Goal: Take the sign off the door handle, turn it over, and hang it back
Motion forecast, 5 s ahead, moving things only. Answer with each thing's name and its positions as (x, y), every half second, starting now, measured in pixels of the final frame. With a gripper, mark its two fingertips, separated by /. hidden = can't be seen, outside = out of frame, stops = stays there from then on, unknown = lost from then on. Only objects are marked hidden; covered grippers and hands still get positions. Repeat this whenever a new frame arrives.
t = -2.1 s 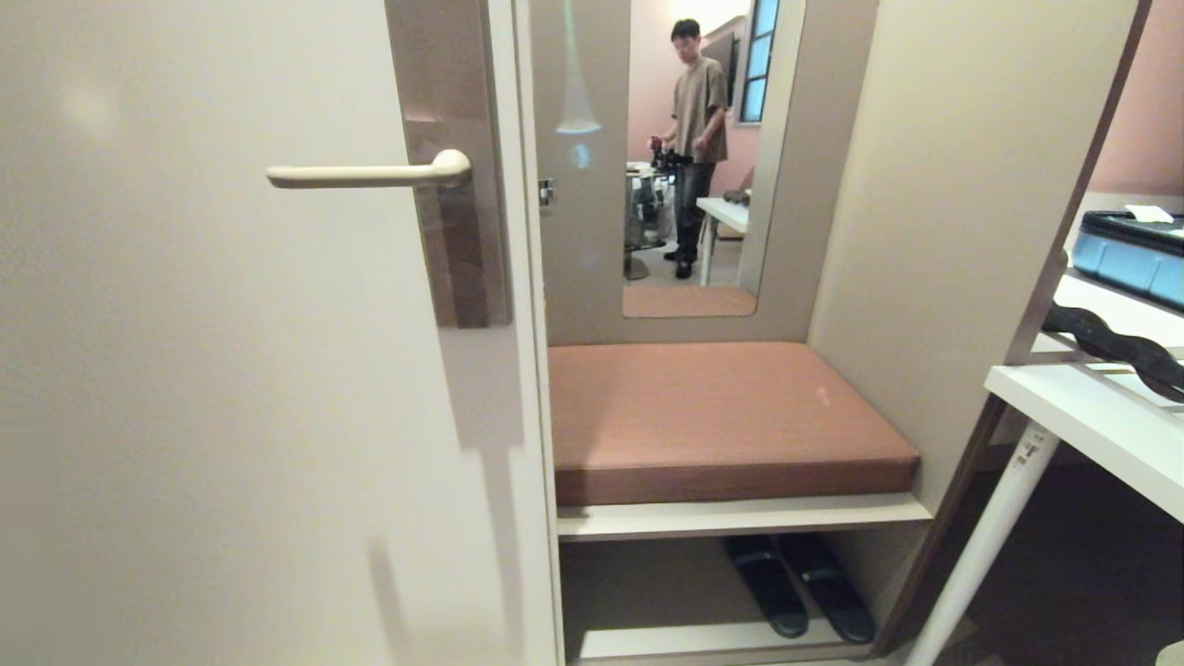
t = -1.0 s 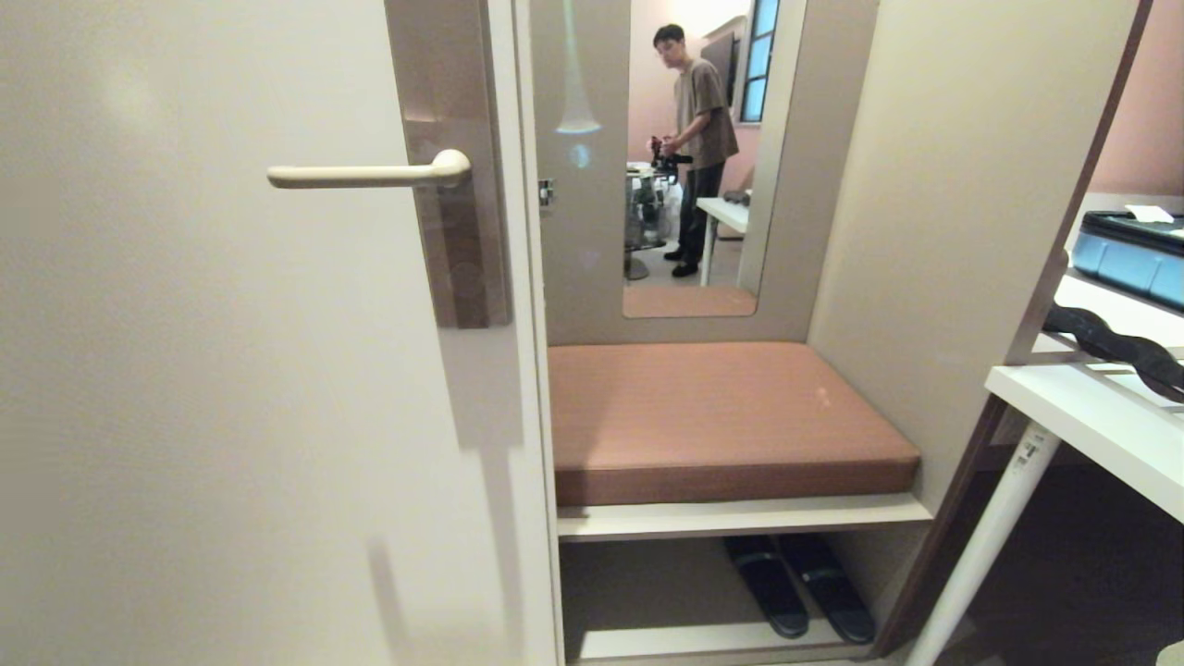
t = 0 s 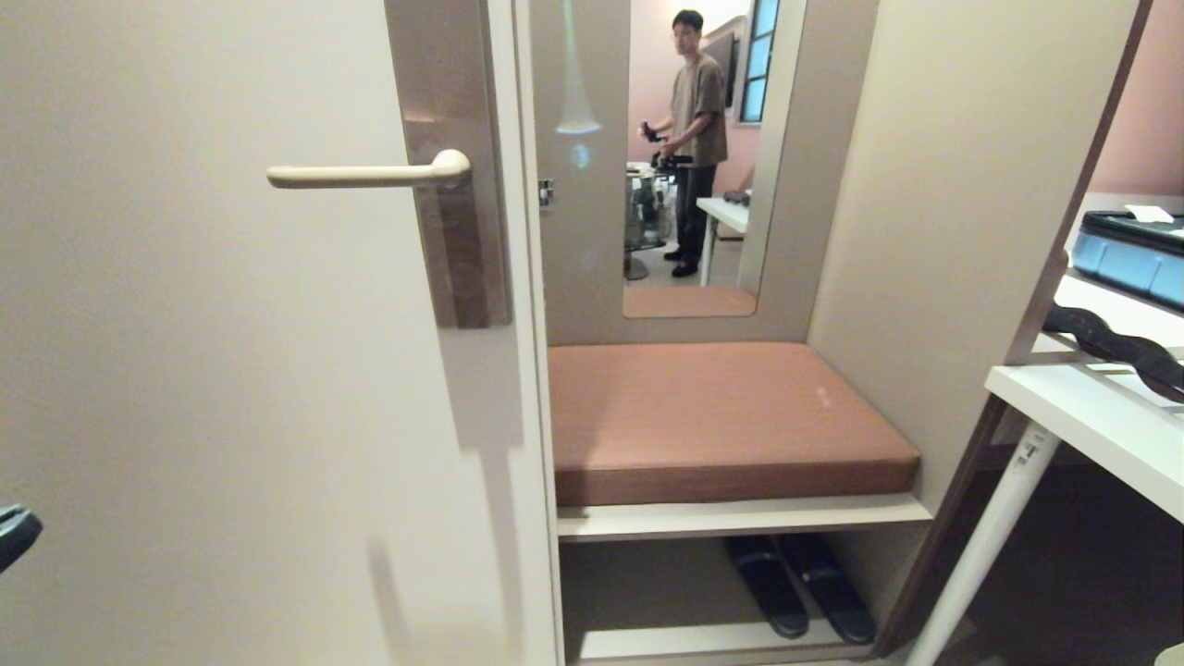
white door hanger sign: (1175, 659) (1175, 659) (1175, 645) (1167, 532) (1122, 381) (1052, 313) (1009, 334) (1014, 407) (1023, 411) (1003, 389) (983, 367)
robot's left gripper: (29, 513)/(32, 515) (309, 368)/(311, 369) (470, 327)/(472, 328) (549, 309)/(551, 310) (670, 290)/(673, 291) (835, 309)/(839, 311) (875, 369)/(879, 370) (814, 337)/(816, 338) (770, 325)/(836, 355) (737, 322)/(820, 377) (783, 348)/(896, 434)
robot's right gripper: outside outside outside outside (1087, 413)/(1087, 410) (968, 390)/(966, 387) (919, 420)/(918, 417) (931, 490)/(929, 486) (936, 490)/(935, 486) (946, 470)/(945, 467) (905, 446)/(904, 443)

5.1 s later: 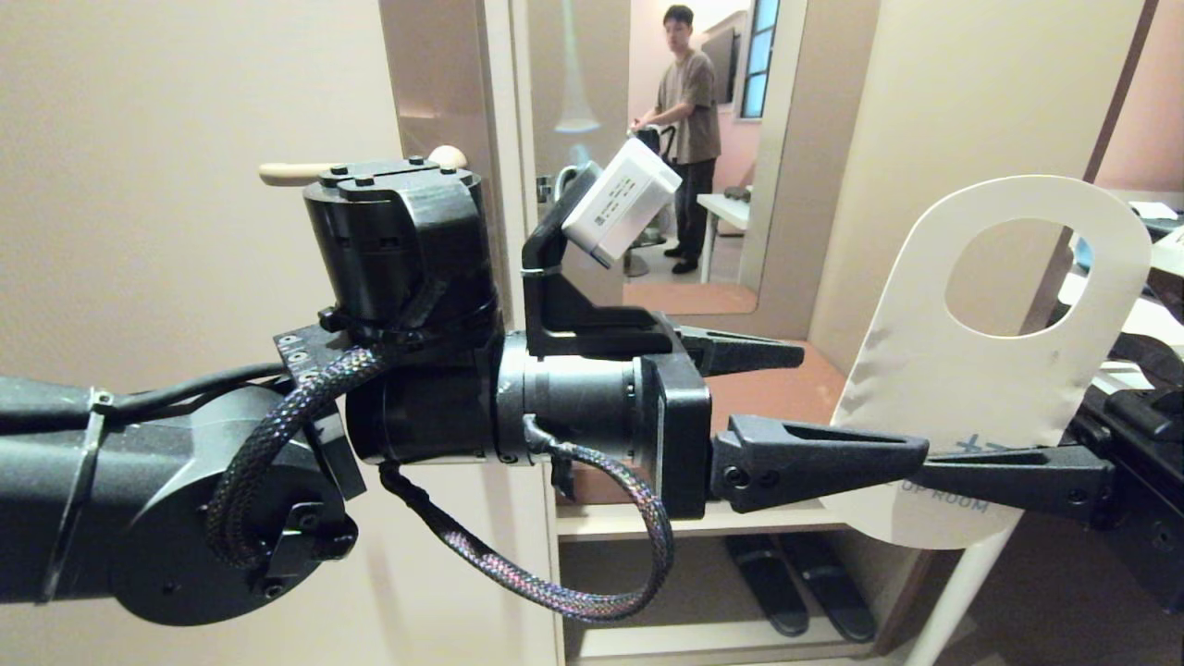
white door hanger sign: (980, 364) (928, 364) (904, 370) (882, 360) (882, 360) (879, 362) (876, 364) (872, 369) (828, 381) (757, 382) (667, 366)
robot's left gripper: (788, 351)/(904, 441) (803, 363)/(929, 466) (825, 357)/(965, 465) (829, 362)/(970, 472) (831, 365)/(967, 471) (870, 357)/(918, 385) (891, 366)/(895, 368) (890, 368)/(894, 371) (875, 372)/(879, 374) (794, 382)/(798, 385) (697, 359)/(699, 361)
robot's right gripper: (897, 449)/(895, 446) (847, 455)/(845, 451) (825, 464)/(824, 460) (797, 454)/(796, 450) (800, 452)/(798, 448) (801, 455)/(799, 451) (800, 457)/(799, 453) (806, 474)/(793, 437) (816, 509)/(785, 412) (840, 551)/(801, 423) (884, 633)/(836, 469)

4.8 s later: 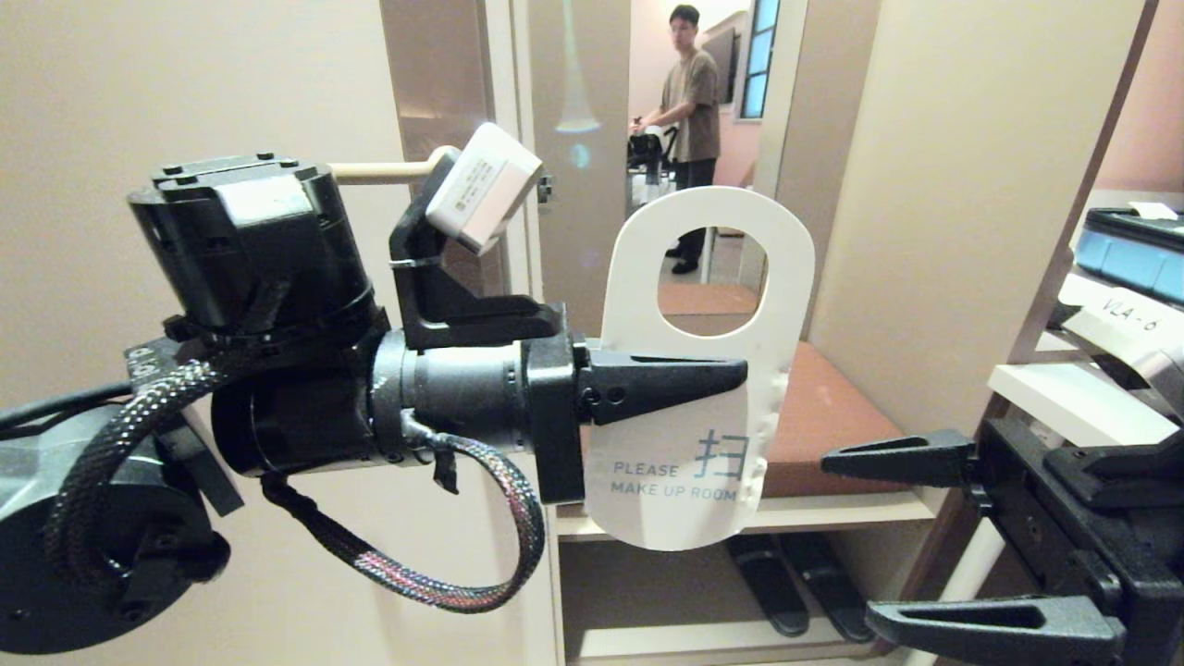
white door hanger sign: (696, 368) (625, 363) (566, 366) (472, 391) (408, 392) (346, 391) (292, 393) (284, 400) (263, 377) (245, 357) (228, 322)
robot's left gripper: (730, 364)/(733, 366) (663, 359)/(665, 361) (611, 358)/(613, 360) (524, 375)/(526, 378) (411, 379)/(412, 381) (349, 360)/(350, 362) (344, 371)/(345, 373) (332, 375)/(333, 377) (316, 358)/(318, 360) (296, 336)/(297, 337) (276, 305)/(278, 306)
robot's right gripper: (863, 596)/(823, 448) (900, 654)/(851, 481) (892, 597)/(883, 563) (883, 488)/(884, 486) (948, 477)/(950, 476) (1075, 498)/(1077, 498) (1136, 629)/(1138, 628) outside outside stops

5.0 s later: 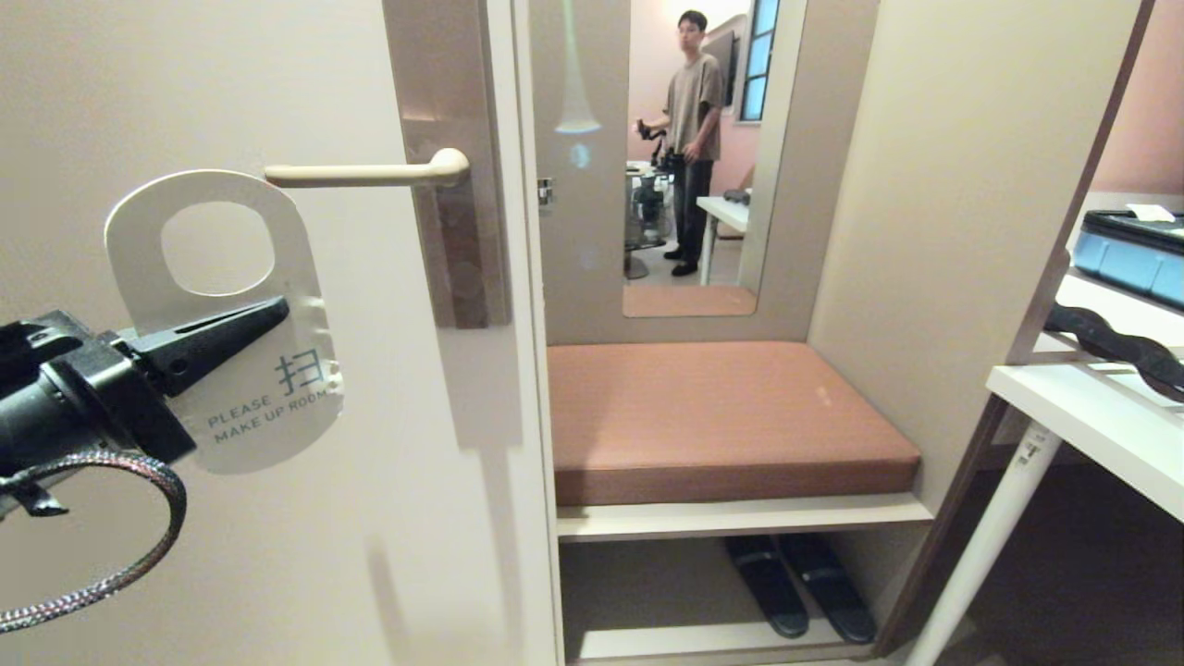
white door hanger sign: (228, 322) (205, 284) (204, 268) (214, 252) (219, 227) (227, 227) (245, 236) (266, 240) (281, 244) (293, 242) (299, 248)
robot's left gripper: (276, 305)/(278, 306) (245, 258)/(248, 259) (227, 254)/(231, 254) (249, 242)/(253, 242) (253, 218)/(256, 218) (263, 225)/(266, 225) (272, 215)/(275, 215) (291, 229)/(294, 229) (307, 232)/(310, 232) (316, 227)/(320, 227) (325, 236)/(329, 236)

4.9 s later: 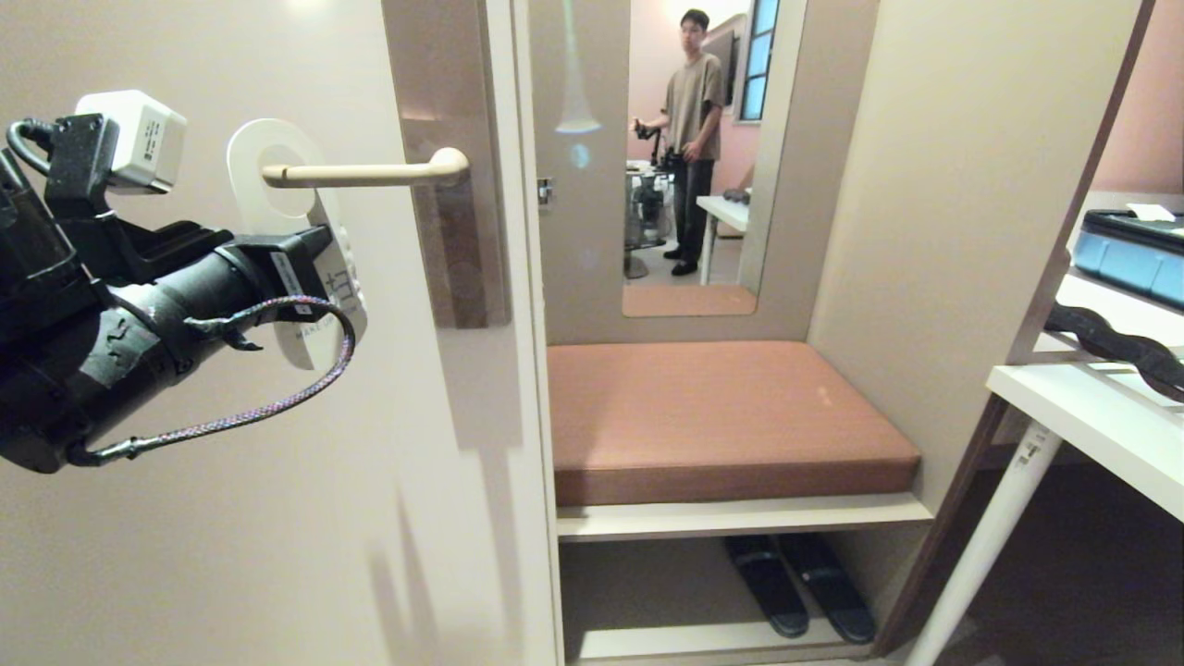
white door hanger sign: (296, 246) (308, 255) (315, 233) (328, 232) (342, 236) (355, 241) (369, 241) (383, 232) (390, 229) (401, 241) (416, 261)
robot's left gripper: (322, 231)/(325, 231) (334, 242)/(338, 242) (337, 223)/(340, 223) (349, 213)/(352, 213) (361, 223)/(364, 223) (380, 225)/(383, 225) (391, 227)/(394, 228) (403, 223)/(406, 223) (415, 215)/(418, 215) (404, 221)/(432, 223) (378, 223)/(456, 229)

